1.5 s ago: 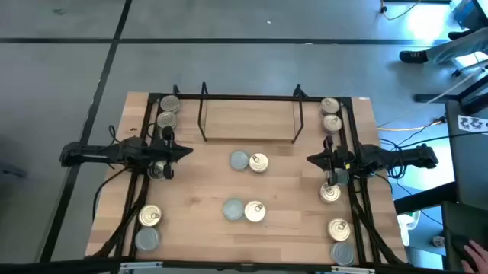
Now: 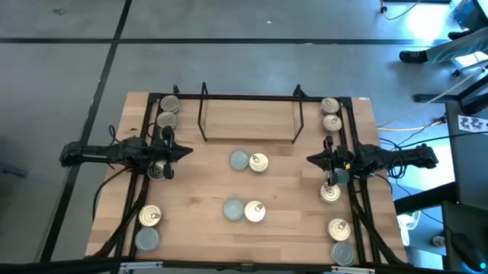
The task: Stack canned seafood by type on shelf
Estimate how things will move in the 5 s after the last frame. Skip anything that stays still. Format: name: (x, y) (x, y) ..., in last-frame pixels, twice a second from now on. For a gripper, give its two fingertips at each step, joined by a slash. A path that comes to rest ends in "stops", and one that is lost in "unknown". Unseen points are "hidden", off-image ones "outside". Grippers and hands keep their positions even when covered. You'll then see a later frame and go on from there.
grey-lidded can: (239, 161) (239, 161) (239, 161) (239, 161) (239, 161) (239, 161) (239, 161) (237, 161) (227, 162) (217, 164) (213, 165)
robot's left gripper: (193, 150)/(193, 150) (193, 150)/(193, 150) (192, 149)/(192, 149) (188, 143)/(188, 143) (208, 144)/(208, 144) (238, 153)/(238, 153) (247, 161)/(247, 162) (235, 165)/(235, 165) (211, 168)/(211, 168) (240, 158)/(240, 158) (254, 153)/(255, 161)
robot's right gripper: (307, 159)/(307, 159) (307, 159)/(307, 159) (308, 157)/(308, 156) (309, 150)/(309, 149) (308, 147)/(308, 147) (307, 148)/(307, 147) stops

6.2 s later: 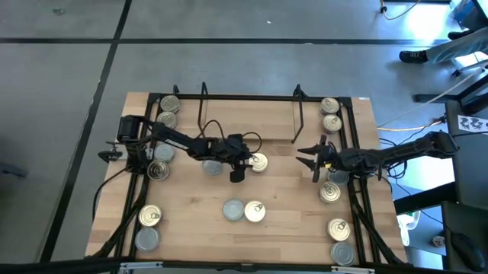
gold pull-tab can: (258, 163) (257, 162) (256, 162) (254, 161) (253, 161) (245, 155) (246, 157) (247, 160) (249, 162) (250, 164) (243, 165)
robot's left gripper: (251, 156)/(252, 166) (248, 157)/(249, 166) (248, 157)/(249, 166) (245, 156)/(246, 165) (245, 155)/(246, 164) (238, 153)/(239, 162) (238, 153)/(239, 162) (240, 153)/(241, 161) (246, 157)/(247, 166) (252, 159)/(253, 169) (244, 158)/(245, 168)
robot's right gripper: (295, 157)/(297, 151) (289, 162)/(290, 155) (274, 169)/(275, 156) (264, 172)/(262, 160) (263, 172)/(259, 162) (259, 167)/(256, 157) (255, 164)/(254, 152) (249, 162)/(248, 150) (252, 168)/(251, 156) (258, 171)/(258, 158) (265, 172)/(265, 159)

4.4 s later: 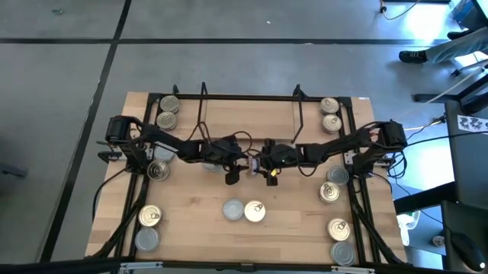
gold pull-tab can: (252, 164) (243, 164) (243, 165) (242, 165) (242, 164) (241, 163) (238, 162) (237, 161) (234, 160) stops
robot's left gripper: (250, 159)/(251, 168) (250, 160)/(251, 170) (238, 160)/(239, 169) (238, 158)/(239, 169) (237, 159)/(237, 170) (235, 157)/(235, 168) (232, 158)/(233, 168) (230, 157)/(230, 167) (229, 156)/(229, 167) stops
robot's right gripper: (256, 171)/(256, 158) (265, 172)/(265, 160) (256, 170)/(256, 158) (254, 169)/(255, 157) (254, 173)/(253, 160) (252, 175)/(249, 163) (246, 172)/(242, 161) (246, 172)/(242, 161) (245, 172)/(241, 161) (242, 168)/(237, 159) (241, 167)/(236, 159)

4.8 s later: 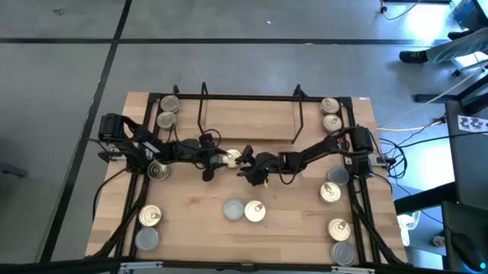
gold pull-tab can: (233, 159) (230, 159) (230, 158) (240, 165) (242, 167) (242, 167) (240, 165) (238, 163) (237, 163) stops
robot's left gripper: (227, 154)/(227, 164) (224, 154)/(225, 164) (226, 153)/(227, 163) (241, 159)/(242, 170) (246, 163)/(245, 170) (239, 168)/(239, 168) (235, 166)/(235, 166) (232, 164)/(232, 164) (231, 163)/(231, 163) (231, 162)/(231, 162) (227, 161)/(227, 161)
robot's right gripper: (240, 168)/(235, 160) (241, 166)/(236, 158) (242, 167)/(237, 158) (276, 170)/(273, 157) (287, 168)/(286, 155) (276, 168)/(275, 154) (262, 173)/(260, 160) (250, 175)/(246, 164) (247, 171)/(241, 163) (244, 168)/(238, 161) (244, 169)/(238, 161)

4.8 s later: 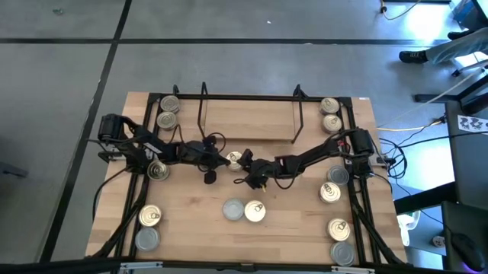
gold pull-tab can: (235, 161) (233, 160) (231, 159) (230, 158) (244, 141) (258, 124) (272, 107) (278, 106) stops
robot's right gripper: (244, 169)/(238, 162) (242, 167)/(236, 159) (240, 163)/(234, 156) (238, 162)/(234, 157) (248, 156)/(246, 148) (270, 134)/(271, 126) (273, 115)/(275, 107) (277, 114)/(279, 106) (280, 114)/(282, 104) (278, 118)/(281, 107) (268, 150)/(267, 137)

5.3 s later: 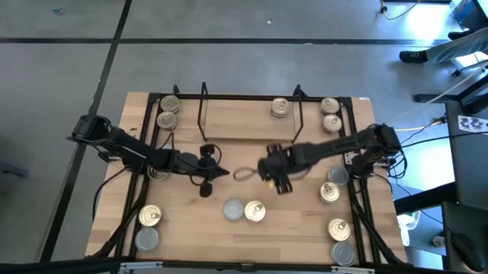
grey-lidded can: (233, 209) (233, 209) (232, 209) hidden (213, 212) stops
robot's left gripper: (229, 173)/(229, 173) (243, 195)/(243, 195) (233, 216)/(233, 216) (226, 217)/(226, 217) (250, 212)/(250, 212) (248, 209)/(248, 209) (246, 209)/(246, 209) stops
robot's right gripper: (273, 179)/(270, 167) (285, 204)/(282, 195) (289, 221)/(287, 211) (284, 228)/(283, 217) (275, 220)/(276, 210) (274, 221)/(275, 207) (270, 225)/(269, 210) (264, 222)/(260, 211) (261, 218)/(256, 209) (260, 215)/(255, 207) (257, 211)/(252, 204)

